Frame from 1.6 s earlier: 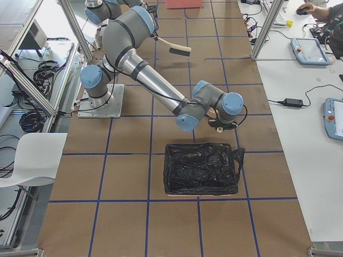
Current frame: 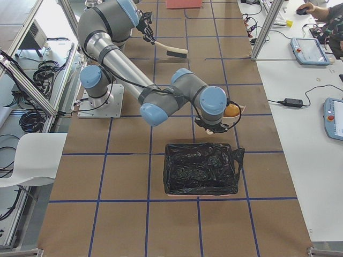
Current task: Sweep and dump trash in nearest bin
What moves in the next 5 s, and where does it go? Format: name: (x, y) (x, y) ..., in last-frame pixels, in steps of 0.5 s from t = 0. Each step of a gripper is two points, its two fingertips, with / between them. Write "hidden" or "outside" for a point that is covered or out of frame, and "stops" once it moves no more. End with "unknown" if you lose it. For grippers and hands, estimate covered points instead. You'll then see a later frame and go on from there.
wooden hand brush: (173, 50) (172, 51) (171, 52) (170, 53) (169, 53) (168, 54) (167, 55) hidden hidden hidden hidden
beige dustpan: (226, 112) (213, 130) (199, 148) (186, 166) (189, 170) (193, 173) (198, 176) (202, 168) (207, 157) (212, 146) (223, 124)
orange potato-like lump: (230, 110) (219, 126) (207, 142) (195, 158) (195, 159) (197, 158) stops
yellow-orange bread chunk: hidden hidden hidden (173, 151) hidden hidden hidden hidden hidden (178, 160) (178, 160)
robot's left gripper: (155, 43)/(154, 45) (154, 43)/(154, 46) (154, 44)/(153, 46) (153, 46)/(152, 48) (152, 47)/(151, 49) (151, 48)/(150, 50) (150, 48)/(150, 50) (150, 47)/(149, 51) (151, 47)/(149, 51) (152, 42)/(150, 50) (163, 26)/(160, 35)
robot's right gripper: (207, 129)/(214, 132) (189, 150)/(196, 154) (166, 169)/(173, 175) (151, 188)/(158, 193) (151, 194)/(159, 199) (164, 192)/(172, 196) (171, 188)/(179, 191) (178, 183)/(188, 185) (181, 180)/(191, 182) (185, 149)/(194, 152) (199, 123)/(206, 127)

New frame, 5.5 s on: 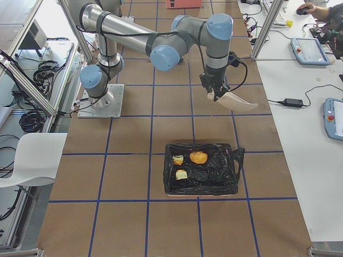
beige dustpan: (235, 102) (232, 84) (229, 66) (225, 54) (221, 51) (218, 52) (218, 53) stops
robot's left gripper: (174, 2)/(173, 9) outside stops
robot's right gripper: (210, 97)/(216, 101) (213, 74)/(217, 77) (209, 56)/(211, 59) (203, 46)/(205, 49) (198, 46)/(200, 49) (196, 47)/(198, 50) (196, 48)/(198, 51) (198, 44)/(202, 51) (202, 42)/(207, 51) (189, 36)/(193, 46) (184, 32)/(186, 43)

